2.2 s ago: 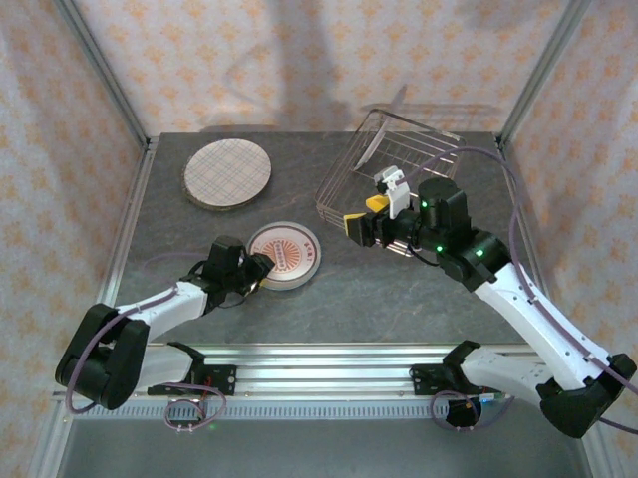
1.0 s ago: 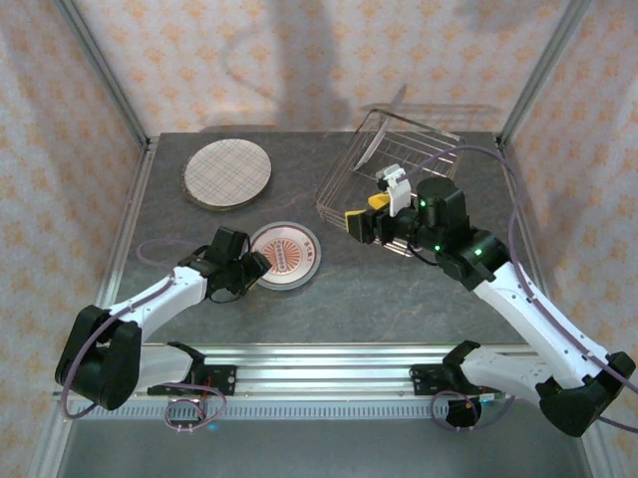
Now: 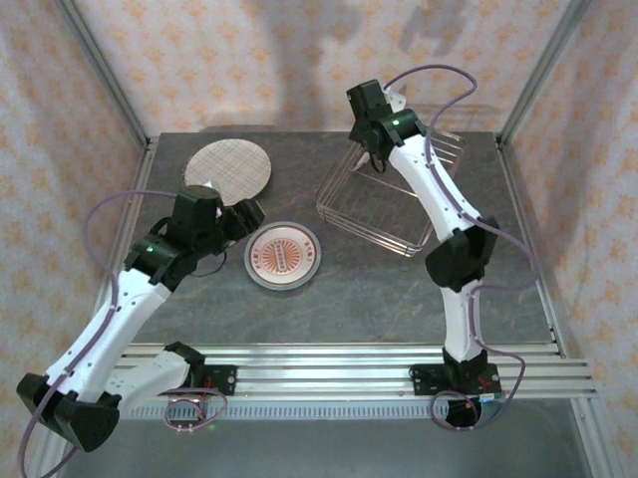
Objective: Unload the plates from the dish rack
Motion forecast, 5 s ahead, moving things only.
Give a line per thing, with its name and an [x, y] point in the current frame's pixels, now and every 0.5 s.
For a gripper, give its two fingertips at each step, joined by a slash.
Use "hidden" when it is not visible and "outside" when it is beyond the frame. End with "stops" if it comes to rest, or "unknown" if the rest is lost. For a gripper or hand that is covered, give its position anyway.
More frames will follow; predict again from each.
robot's left gripper: [236, 227]/[257, 212] [211, 218]/[235, 208] [203, 219]/[229, 210] stops
robot's right gripper: [364, 131]/[386, 140] [365, 134]/[381, 141] [366, 138]/[379, 144] [367, 138]/[377, 142] [369, 139]/[375, 141] [373, 131]/[376, 132] [370, 133]/[386, 141] [372, 136]/[386, 143] [373, 141]/[379, 144] [377, 141]/[378, 142] [378, 144]/[378, 144]

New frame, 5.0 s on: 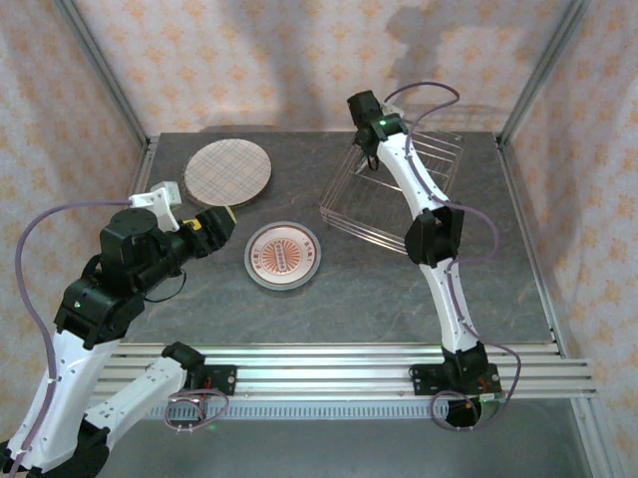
white plate with green lettered rim: [371, 147] [371, 144] [372, 131] [359, 139] [347, 146] [334, 153] [321, 157] [308, 161] [293, 189] [277, 222] [276, 241]
robot's left gripper: [204, 220]/[230, 211] [205, 221]/[231, 212] [207, 219]/[233, 210] [217, 213]/[241, 202] [255, 198]/[274, 182] [282, 192]/[294, 173] [288, 187]/[294, 174] [290, 178]/[291, 177] [286, 188]/[287, 187] [264, 233]/[264, 232] [258, 266]/[259, 266]
robot's right gripper: [378, 144]/[378, 144] [381, 141]/[381, 141] [390, 129]/[390, 129] [410, 125]/[410, 125] [398, 143]/[399, 143] [365, 161]/[365, 161] [350, 165]/[350, 165] [341, 172]/[341, 172] [341, 165]/[351, 175] [347, 212]/[363, 206] [342, 238]/[361, 222]

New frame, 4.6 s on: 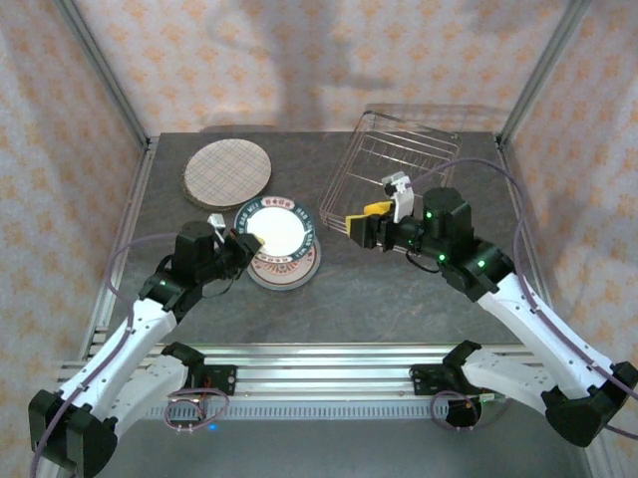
white plate with green lettered rim: [274, 229] [276, 244] [278, 253] [279, 253] [280, 254] [281, 254] [283, 254] stops
robot's left gripper: [260, 243]/[261, 242] [259, 266]/[260, 266] [265, 263]/[266, 263] [269, 264]/[269, 263] [265, 270]/[273, 259] [262, 271]/[273, 259] [263, 275]/[279, 263] [262, 277]/[282, 264] [260, 273]/[281, 261] [242, 251]/[270, 233] [175, 238]/[200, 210]
robot's right gripper: [348, 219]/[365, 210] [343, 239]/[361, 223] [341, 238]/[360, 222] [339, 238]/[358, 222] [337, 238]/[356, 223] [337, 237]/[356, 223] [337, 236]/[356, 221] [337, 235]/[356, 221] [338, 233]/[358, 219] [375, 187]/[409, 183] [472, 212]/[507, 237]

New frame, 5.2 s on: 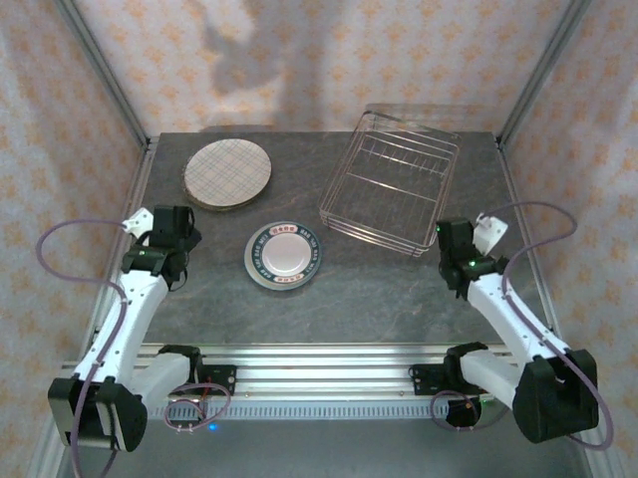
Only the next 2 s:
robot's left gripper: [149, 258]/[179, 231] [152, 256]/[186, 240] [166, 233]/[199, 220] [173, 243]/[207, 232] [180, 220]/[214, 213]
robot's right gripper: [467, 237]/[500, 258] [440, 230]/[474, 242] [434, 222]/[468, 231] [439, 218]/[472, 229] [440, 217]/[473, 229]

